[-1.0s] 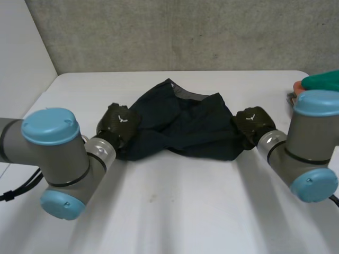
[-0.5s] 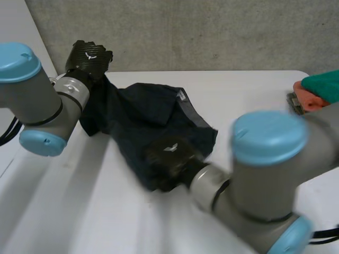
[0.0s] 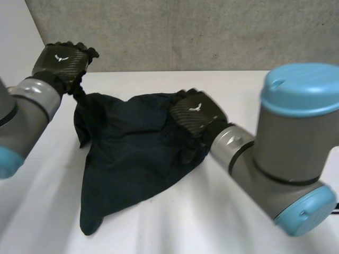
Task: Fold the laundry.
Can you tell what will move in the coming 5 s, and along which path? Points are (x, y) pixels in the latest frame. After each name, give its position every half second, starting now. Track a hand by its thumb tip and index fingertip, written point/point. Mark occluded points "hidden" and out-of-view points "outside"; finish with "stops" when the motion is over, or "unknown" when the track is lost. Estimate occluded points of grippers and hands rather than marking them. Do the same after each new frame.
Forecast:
dark navy shorts: (138, 149) (138, 149) (146, 146) (184, 142) (188, 152) (185, 147) (175, 152) (171, 154) (174, 153) (175, 117) (172, 66)
left robot hand: (87, 106)/(97, 56) (98, 215)/(94, 165) (90, 172)/(92, 160) (77, 91)/(79, 77) (134, 181)/(143, 150) (125, 142)/(133, 118) (105, 135)/(116, 97) (92, 165)/(104, 129) (107, 183)/(115, 160) (98, 114)/(100, 98) outside
right robot hand: (184, 159)/(172, 114) (192, 152)/(180, 139) (202, 132)/(194, 121) (239, 82)/(232, 72) (234, 137)/(223, 127) (235, 158)/(221, 141) (217, 173)/(200, 133) (202, 203)/(186, 156) (202, 205)/(190, 178) (235, 123)/(226, 110) outside

